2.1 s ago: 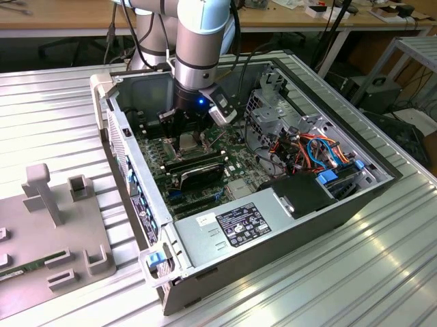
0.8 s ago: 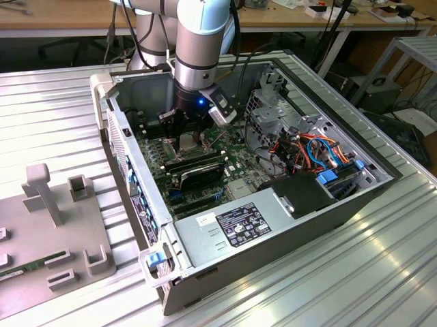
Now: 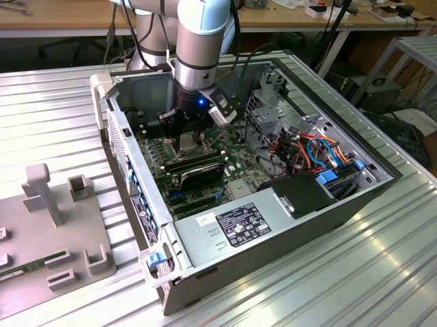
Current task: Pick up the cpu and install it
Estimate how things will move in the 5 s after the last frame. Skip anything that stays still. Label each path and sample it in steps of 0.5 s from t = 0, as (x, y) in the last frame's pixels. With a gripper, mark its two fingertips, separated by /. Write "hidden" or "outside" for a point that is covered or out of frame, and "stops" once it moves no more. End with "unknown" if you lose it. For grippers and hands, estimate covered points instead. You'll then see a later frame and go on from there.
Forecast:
square silver CPU: (187, 142) (187, 140) (188, 138) (188, 136) (188, 135) (189, 132) (190, 130) stops
gripper: (195, 140)/(178, 145) (195, 140)/(178, 145) (195, 140)/(178, 144) (196, 137)/(178, 142) (196, 134)/(179, 138) (197, 130)/(179, 135) (198, 127)/(180, 131) stops

